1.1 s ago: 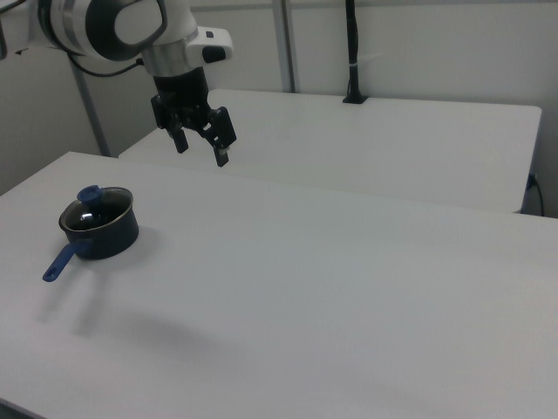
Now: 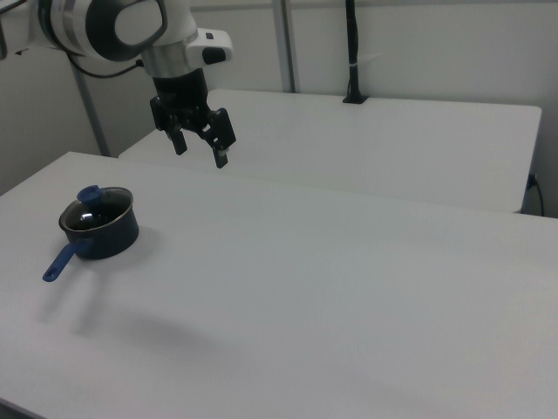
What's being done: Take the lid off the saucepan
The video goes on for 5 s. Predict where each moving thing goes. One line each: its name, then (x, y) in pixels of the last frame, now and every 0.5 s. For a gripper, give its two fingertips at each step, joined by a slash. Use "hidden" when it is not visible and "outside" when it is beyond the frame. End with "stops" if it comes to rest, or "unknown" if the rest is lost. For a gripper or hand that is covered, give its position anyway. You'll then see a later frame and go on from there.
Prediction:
glass lid with blue knob: (96, 208) (96, 208) (97, 207) (98, 205) (98, 205) (98, 206) (97, 205) (96, 201) (115, 203) (163, 238) (218, 298)
gripper: (222, 165)/(185, 153) (199, 169)/(160, 162) (120, 175)/(95, 164) (91, 197)/(73, 182) (98, 194)/(80, 180) (109, 190)/(91, 178) (106, 197)/(88, 186) (101, 201)/(89, 194) (122, 181)/(105, 180) (197, 226)/(173, 227) (238, 283)/(213, 284)

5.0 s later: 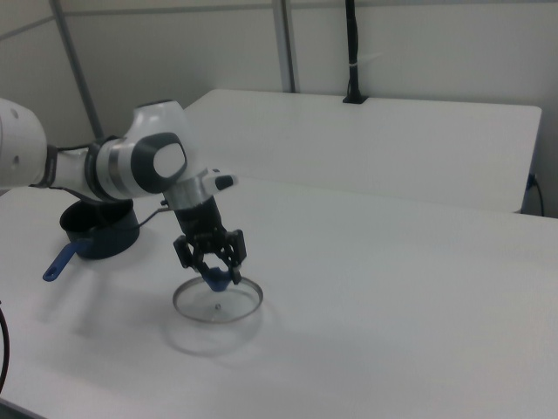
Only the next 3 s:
glass lid with blue knob: (218, 297) (226, 313) (229, 315) stops
gripper: (237, 281)/(213, 283) (243, 299)/(219, 300) (253, 276)/(220, 274) (244, 183)/(213, 178) (222, 173)/(190, 167) (190, 158)/(155, 143) (191, 156)/(155, 142)

